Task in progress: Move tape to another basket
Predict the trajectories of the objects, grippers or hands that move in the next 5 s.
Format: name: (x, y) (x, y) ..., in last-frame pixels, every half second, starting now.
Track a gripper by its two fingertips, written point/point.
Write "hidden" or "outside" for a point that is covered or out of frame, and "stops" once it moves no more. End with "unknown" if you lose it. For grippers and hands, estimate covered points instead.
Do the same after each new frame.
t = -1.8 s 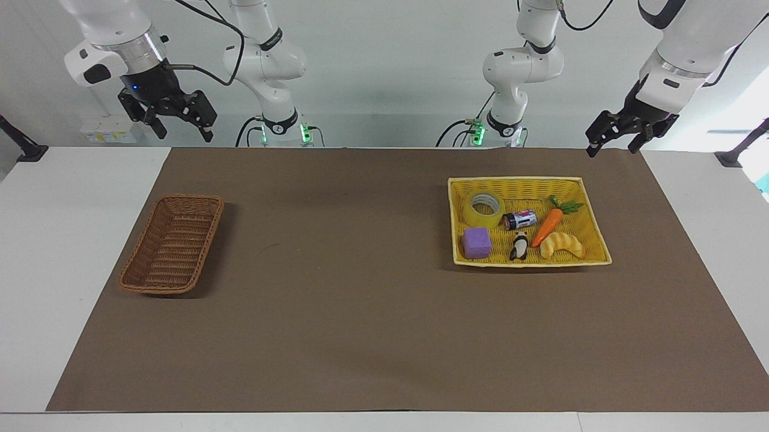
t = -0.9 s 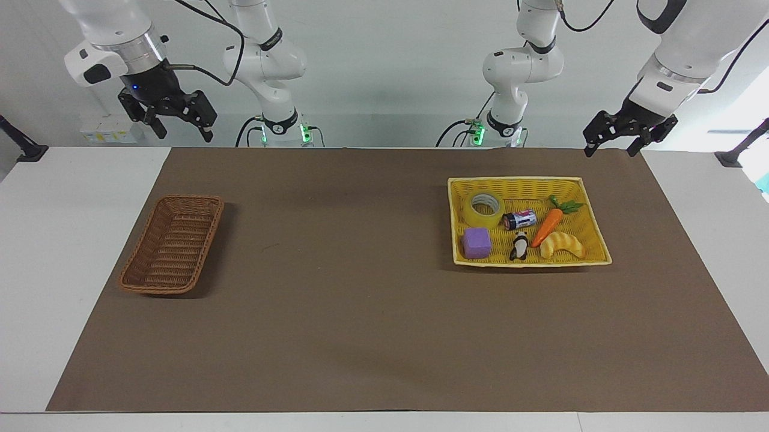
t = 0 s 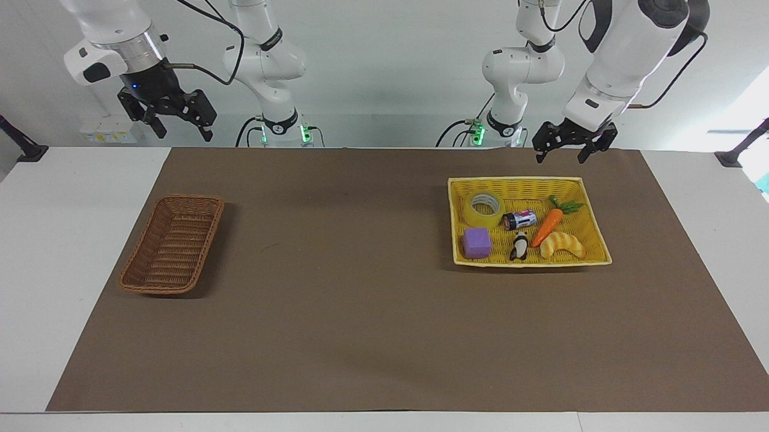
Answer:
yellow tape roll: (483, 209) (483, 209) (483, 209) (483, 209) (484, 209) (488, 202) (490, 184) (460, 166) (407, 162) (376, 162) (356, 158)
robot's left gripper: (541, 161)/(580, 161) (520, 177)/(556, 177) (507, 193)/(540, 193) (491, 206)/(520, 205) (493, 211)/(502, 211) (498, 208)/(504, 208) (506, 188)/(514, 188) (475, 171)/(484, 171) (416, 163)/(425, 164) (389, 170)/(398, 171) (367, 162)/(375, 164)
robot's right gripper: (165, 134)/(208, 137) (165, 134)/(208, 137) (165, 134)/(208, 137) (165, 134)/(208, 137) (162, 134)/(205, 137) (164, 134)/(207, 137) (167, 133)/(210, 136) (218, 150)/(261, 145) (292, 144)/(328, 133) (318, 154)/(349, 139) (329, 165)/(358, 145)

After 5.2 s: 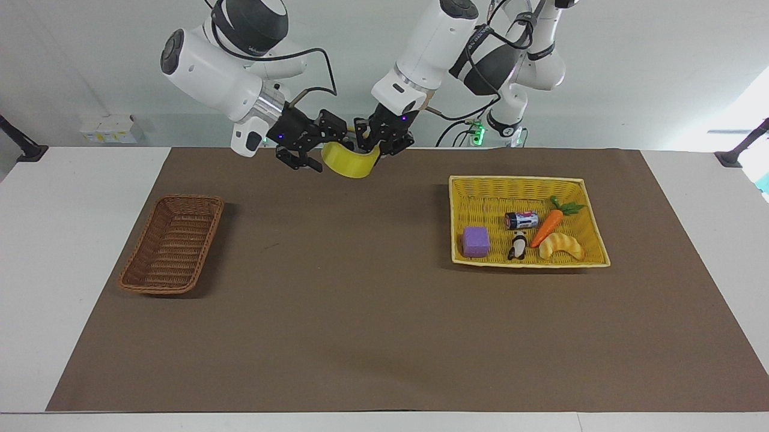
yellow tape roll: (350, 156) (345, 154) (330, 152) (282, 156) (200, 179) (183, 218) (173, 224) (177, 231) (178, 236) (174, 242) (170, 247)
robot's left gripper: (363, 161)/(372, 163) (359, 163)/(367, 165) (354, 147)/(377, 154) (403, 143)/(436, 149) (493, 177)/(525, 181) (566, 189)/(607, 190) (589, 165)/(629, 162) (591, 155)/(632, 153) (591, 160)/(631, 160) (597, 152)/(636, 151) (596, 152)/(635, 150)
robot's right gripper: (323, 167)/(352, 147) (330, 161)/(346, 150) (328, 158)/(329, 158) (280, 161)/(280, 161) (196, 185)/(196, 185) (180, 222)/(180, 222) (171, 228)/(171, 228) (175, 235)/(175, 235) (174, 239)/(177, 239) (159, 241)/(180, 236) (130, 242)/(157, 237)

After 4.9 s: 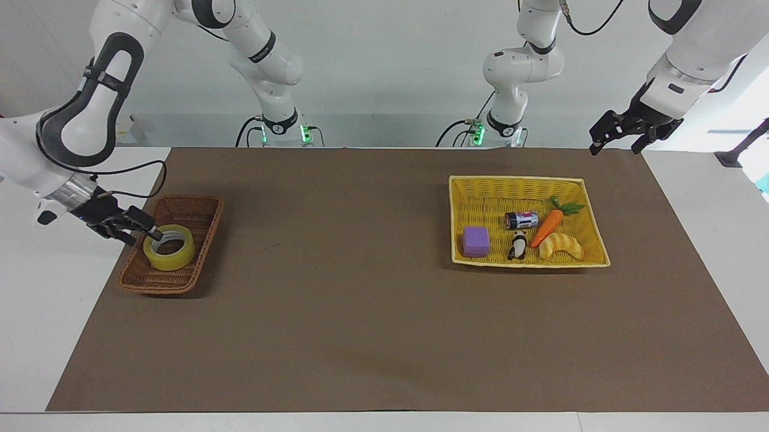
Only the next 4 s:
robot's right gripper: (134, 243)/(160, 238) (129, 230)/(166, 229) (165, 205)/(205, 209) (196, 184)/(235, 190) (181, 141)/(223, 146) (179, 138)/(221, 144) (178, 130)/(222, 131) stops

